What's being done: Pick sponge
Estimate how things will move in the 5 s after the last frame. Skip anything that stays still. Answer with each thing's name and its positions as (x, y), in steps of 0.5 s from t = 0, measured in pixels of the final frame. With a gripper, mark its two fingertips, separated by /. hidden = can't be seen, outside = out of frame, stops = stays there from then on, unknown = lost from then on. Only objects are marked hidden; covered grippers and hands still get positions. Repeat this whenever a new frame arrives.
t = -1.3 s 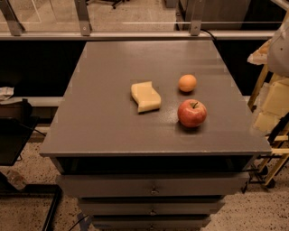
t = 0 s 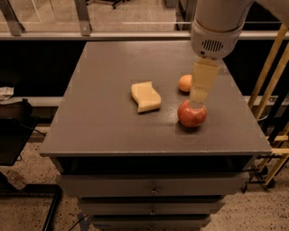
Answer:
yellow sponge: (146, 97) (146, 97) (146, 97) (146, 97) (146, 97) (146, 97) (146, 97) (146, 97) (146, 97) (143, 97) (137, 95)
robot gripper: (196, 106)/(199, 55) (190, 106)/(197, 56) (172, 107)/(191, 58) (144, 115)/(175, 67) (130, 117)/(170, 75) (123, 116)/(170, 81) (117, 114)/(170, 87) (115, 114)/(166, 89) (117, 114)/(163, 93) (125, 113)/(158, 97) (128, 109)/(152, 96)

